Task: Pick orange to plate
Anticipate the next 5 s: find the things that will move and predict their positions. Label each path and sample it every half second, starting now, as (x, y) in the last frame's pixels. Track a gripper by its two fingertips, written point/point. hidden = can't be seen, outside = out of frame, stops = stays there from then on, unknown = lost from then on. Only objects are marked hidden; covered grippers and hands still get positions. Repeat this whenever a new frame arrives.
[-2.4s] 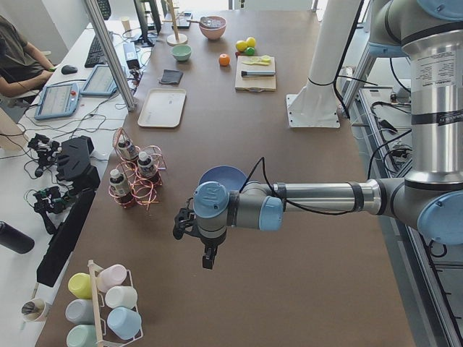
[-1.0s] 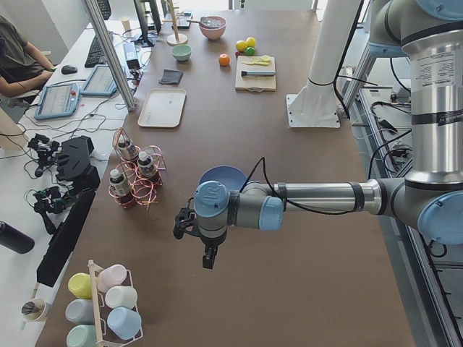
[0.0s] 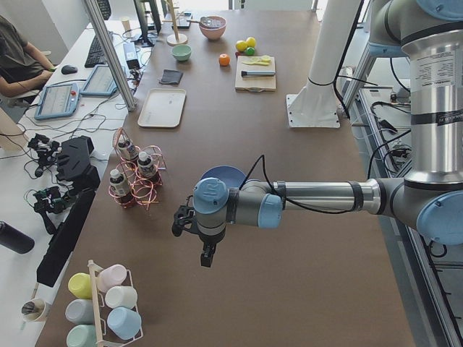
blue plate: (224, 187) (224, 187) (224, 187) (224, 187) (224, 187) (224, 187) (224, 186) (224, 186) (222, 170) (220, 147) (225, 119)
robot's left gripper: (209, 261)/(216, 235) (209, 260)/(217, 235) (208, 256)/(216, 231) (207, 241)/(214, 218) (210, 229)/(216, 207) (212, 224)/(218, 205) (213, 220)/(217, 202) (216, 215)/(220, 201) (220, 203)/(220, 202) (214, 175)/(214, 174) (224, 132)/(224, 131)

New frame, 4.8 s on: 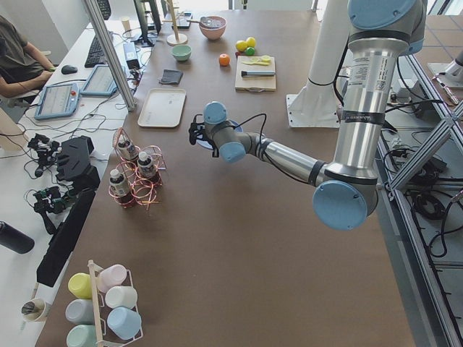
blue plate: (219, 134) (232, 106) (238, 104) stops
robot's left gripper: (217, 152)/(217, 151) (233, 119)/(233, 119) (242, 117)/(242, 117) (239, 119)/(239, 118) (237, 124)/(237, 112) (235, 127)/(235, 113) (233, 128)/(233, 114) (233, 129)/(232, 114) stops
robot's right gripper: (245, 11)/(244, 6) (243, 14)/(241, 10) (243, 20)/(238, 16) (241, 20)/(237, 16) (237, 23)/(233, 19) (232, 36)/(229, 32) (229, 54)/(227, 48) (228, 62)/(225, 55) (227, 64)/(224, 57) (226, 64)/(224, 58) (222, 62)/(220, 56)

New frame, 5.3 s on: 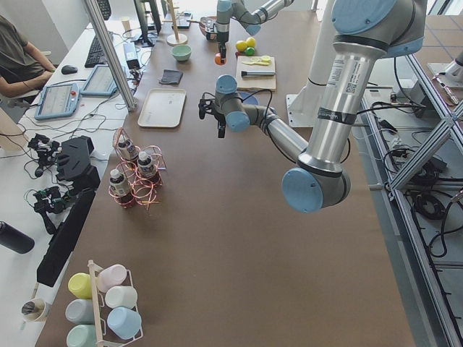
orange: (220, 59) (237, 83) (240, 90) (242, 97) (244, 102) stops
robot's left gripper: (220, 139)/(221, 123) (206, 163)/(211, 147) (204, 173)/(209, 157) (204, 176)/(209, 160) (204, 177)/(209, 160) (204, 177)/(209, 161) (204, 179)/(209, 162) (196, 180)/(199, 159) (195, 202)/(201, 180) (194, 225)/(202, 202) (195, 233)/(203, 210)
robot's right gripper: (223, 64)/(221, 59) (238, 87)/(238, 81) (247, 101)/(246, 94) (245, 106)/(245, 99) (245, 107)/(244, 100) (245, 108)/(244, 99) (242, 104)/(241, 95) (226, 70)/(226, 63) (224, 38)/(222, 32) (230, 17)/(227, 12) (236, 8)/(232, 4)

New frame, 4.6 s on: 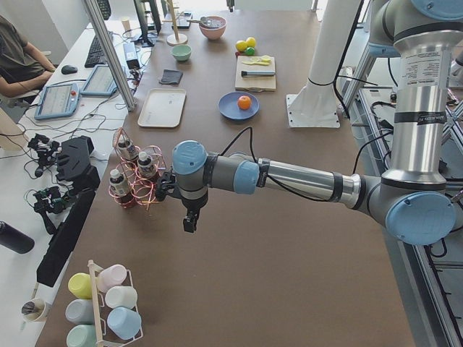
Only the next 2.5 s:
robot's left gripper: (194, 228)/(202, 205) (195, 236)/(204, 212) (196, 258)/(205, 234) (202, 263)/(210, 237) stops
robot's right gripper: (232, 14)/(229, 8) (236, 8)/(233, 3) (238, 7)/(235, 2) (240, 7)/(237, 2) (237, 5)/(234, 0) (236, 7)/(233, 2)

